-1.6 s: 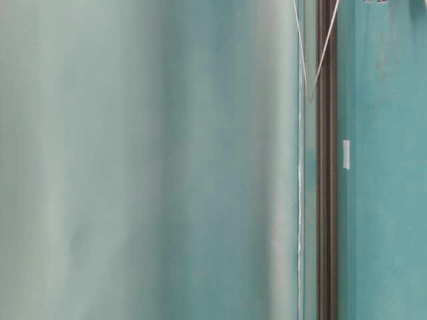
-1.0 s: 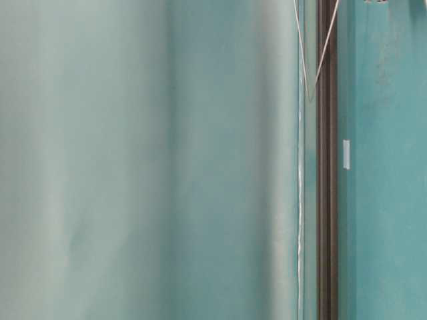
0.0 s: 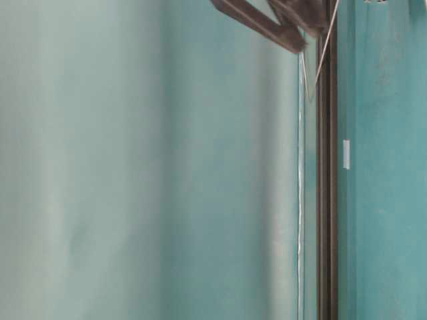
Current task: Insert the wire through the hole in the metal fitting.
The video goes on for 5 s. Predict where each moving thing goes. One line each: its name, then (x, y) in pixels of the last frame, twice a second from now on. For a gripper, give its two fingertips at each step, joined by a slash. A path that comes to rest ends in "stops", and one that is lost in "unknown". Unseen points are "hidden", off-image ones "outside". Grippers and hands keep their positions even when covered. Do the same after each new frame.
thin white wire: (322, 59) (322, 59) (322, 59) (322, 59) (322, 59) (322, 59) (322, 59) (322, 59) (326, 66) (332, 75) (332, 73)
right gripper: (301, 49)/(322, 33) (342, 58)/(365, 44) (383, 66)/(408, 54) (414, 74)/(426, 63) (426, 75)/(426, 67) outside outside (424, 81)/(426, 75) (392, 79)/(398, 72) (351, 76)/(361, 68) outside

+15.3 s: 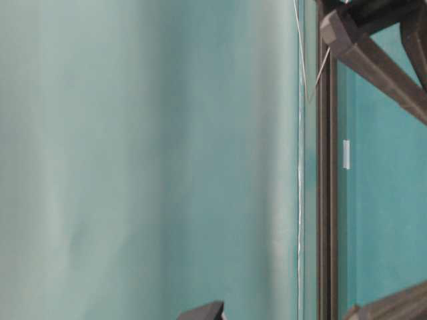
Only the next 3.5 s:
right gripper: outside outside outside outside (386, 104)/(426, 80) (381, 96)/(426, 73) (372, 83)/(424, 61) (366, 72)/(422, 51)

